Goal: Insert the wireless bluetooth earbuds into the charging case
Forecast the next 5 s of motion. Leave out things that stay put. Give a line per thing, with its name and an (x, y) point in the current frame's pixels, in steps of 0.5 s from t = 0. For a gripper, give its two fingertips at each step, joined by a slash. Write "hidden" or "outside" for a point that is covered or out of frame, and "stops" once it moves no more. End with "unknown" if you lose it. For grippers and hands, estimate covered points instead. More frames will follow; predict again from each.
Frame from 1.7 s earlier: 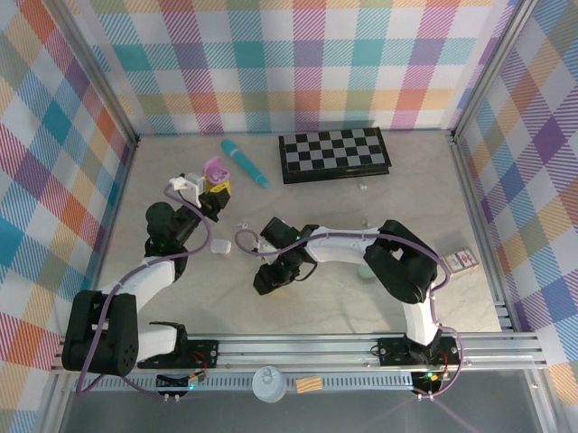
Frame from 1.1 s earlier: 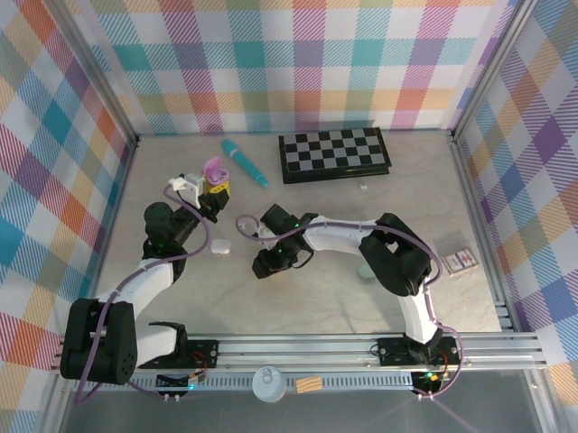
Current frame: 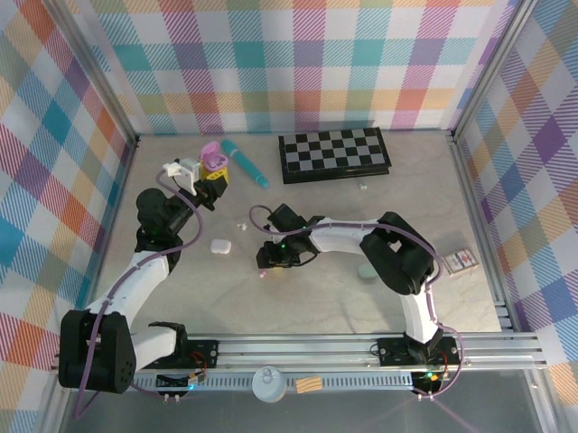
pink charging case: (213, 156) (213, 158) (212, 159) (212, 159) (212, 159) (212, 159) (214, 162) (221, 171) (246, 196) (261, 206) (266, 210)
robot's left gripper: (215, 162)/(224, 168) (213, 164)/(223, 170) (213, 164)/(223, 170) (213, 165)/(223, 170) (213, 165)/(223, 170) (213, 165)/(223, 170) (213, 165)/(223, 170) (226, 178)/(235, 184) (248, 201)/(256, 208) (264, 211)/(270, 219) (268, 214)/(274, 222)
robot's right gripper: (260, 267)/(269, 267) (259, 266)/(268, 266) (253, 275)/(261, 274) (252, 274)/(258, 274) (252, 276)/(259, 275) (253, 277)/(259, 277) (255, 277)/(259, 277) (277, 253)/(282, 252) (292, 225)/(298, 223) (280, 204)/(286, 202) (275, 208)/(281, 206)

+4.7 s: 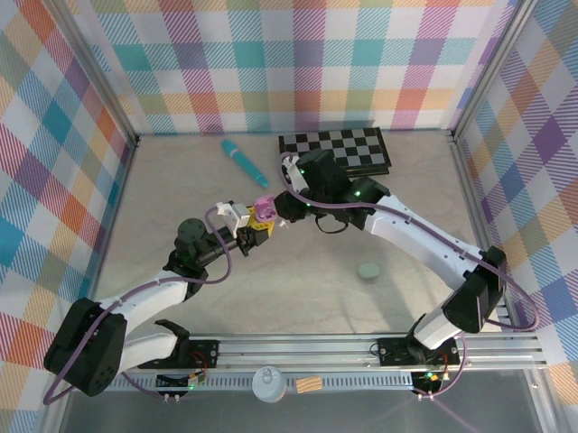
robot's left gripper: (267, 213)/(273, 222) (269, 214)/(274, 222) (269, 214)/(275, 223) (270, 215)/(275, 223) (271, 213)/(276, 222) (272, 213)/(277, 222) (272, 211)/(278, 220) (273, 211)/(278, 220) (272, 211)/(278, 220) (271, 206)/(277, 215) (273, 201)/(278, 209)
robot's right gripper: (277, 206)/(283, 203) (275, 208)/(281, 205) (272, 208)/(278, 205) (276, 208)/(281, 205) (275, 209)/(280, 206) (274, 211)/(281, 206) (272, 212)/(280, 207) (274, 197)/(294, 188) (264, 192)/(285, 187) (278, 200)/(294, 202) (270, 194)/(274, 203)

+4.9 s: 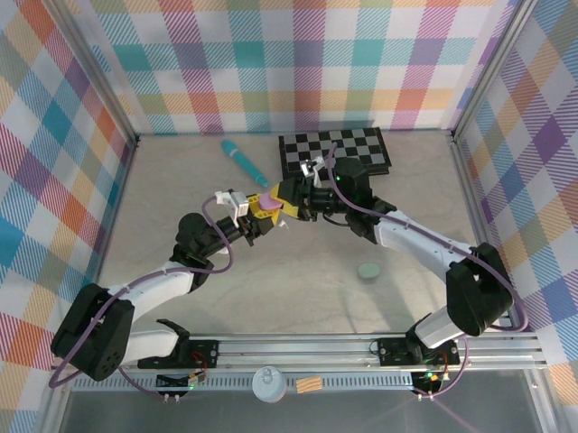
pink charging case: (270, 201) (272, 198) (295, 195) (325, 201) stops
robot's left gripper: (272, 201)/(278, 209) (271, 196)/(279, 208) (263, 205)/(283, 232) (267, 220)/(288, 245) (263, 216)/(286, 238) (205, 206)/(233, 200) (174, 231)/(189, 206) (169, 243)/(177, 215) stops
robot's right gripper: (271, 195)/(276, 205) (271, 193)/(272, 198) (304, 187)/(307, 190) (323, 196)/(328, 200) (326, 192)/(338, 201) (295, 198)/(314, 192) (241, 259)/(249, 235) (218, 254)/(227, 229) (220, 254)/(228, 234) (221, 252)/(227, 235) (229, 258)/(233, 243)

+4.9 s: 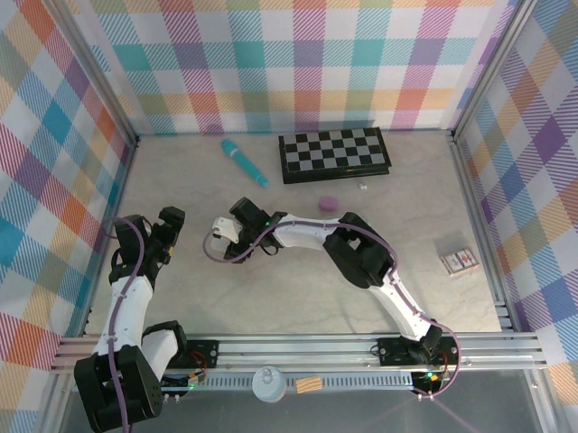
white charging case: (220, 244) (220, 244) (220, 244) (232, 240) (253, 235) (260, 233) (266, 232) (266, 232) (266, 232) (269, 227) (272, 222)
robot's left gripper: (170, 242)/(179, 215) (170, 244)/(181, 217) (169, 244)/(181, 218) (169, 244)/(183, 219) (220, 241)/(234, 228) (251, 243)/(259, 236) (251, 241)/(261, 232) (256, 239)/(263, 235) (261, 239)/(264, 237) (263, 227)/(264, 227) (270, 218)/(270, 219)
robot's right gripper: (226, 256)/(231, 241) (222, 255)/(229, 235) (220, 253)/(225, 241) (232, 257)/(236, 245) (258, 243)/(263, 228) (271, 241)/(275, 225) (270, 241)/(274, 226) (267, 244)/(271, 229) (267, 245)/(271, 229) (279, 233)/(286, 213) (278, 219)/(279, 211)

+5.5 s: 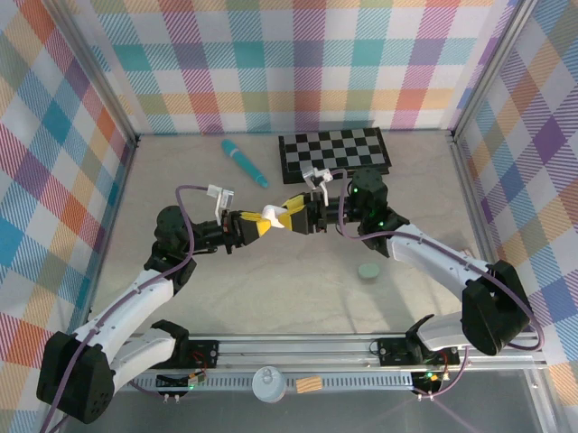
white charging case: (275, 216) (275, 219) (278, 227) (281, 237) (281, 238) (280, 239) (280, 239) (280, 238) (280, 239) (280, 238) (274, 233)
robot's left gripper: (270, 222)/(270, 223) (269, 225)/(271, 231) (274, 238)/(278, 254) (279, 241)/(281, 251) (282, 243)/(283, 250) (283, 243)/(284, 251) (283, 242)/(284, 249) (283, 241)/(284, 251) (281, 240)/(283, 250) stops
robot's right gripper: (280, 219)/(280, 211) (280, 218)/(281, 215) (283, 227)/(283, 223) (286, 237)/(286, 232) (285, 238)/(285, 233) (285, 239)/(285, 234) (284, 239)/(284, 235) (285, 235)/(285, 230) (285, 239)/(285, 234) (285, 243)/(286, 231) (284, 227)/(289, 211)

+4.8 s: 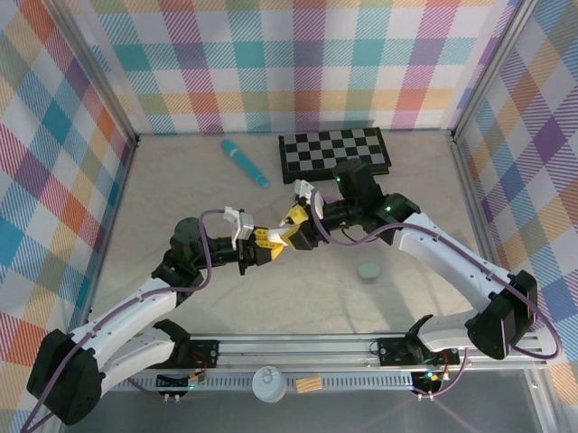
white charging case: (279, 235) (266, 230) (252, 224) (245, 221) (247, 222) (249, 223) (250, 223) (251, 223) (251, 223) (253, 223) (258, 224)
robot's left gripper: (282, 241)/(283, 246) (277, 239)/(279, 244) (254, 224)/(257, 229) (249, 227)/(252, 232) (251, 229)/(254, 233) (252, 229)/(255, 234) (253, 229)/(256, 234) (253, 229)/(256, 234) (254, 229)/(256, 234) (255, 229)/(257, 234) (259, 231)/(262, 236)
robot's right gripper: (284, 237)/(286, 222) (284, 221)/(290, 202) (296, 187)/(312, 185) (277, 211)/(289, 210) (275, 220)/(285, 219) (275, 223)/(283, 222) (276, 226)/(283, 226) (277, 227)/(283, 226) (279, 229)/(283, 228) (287, 227)/(291, 226) (297, 206)/(300, 203)

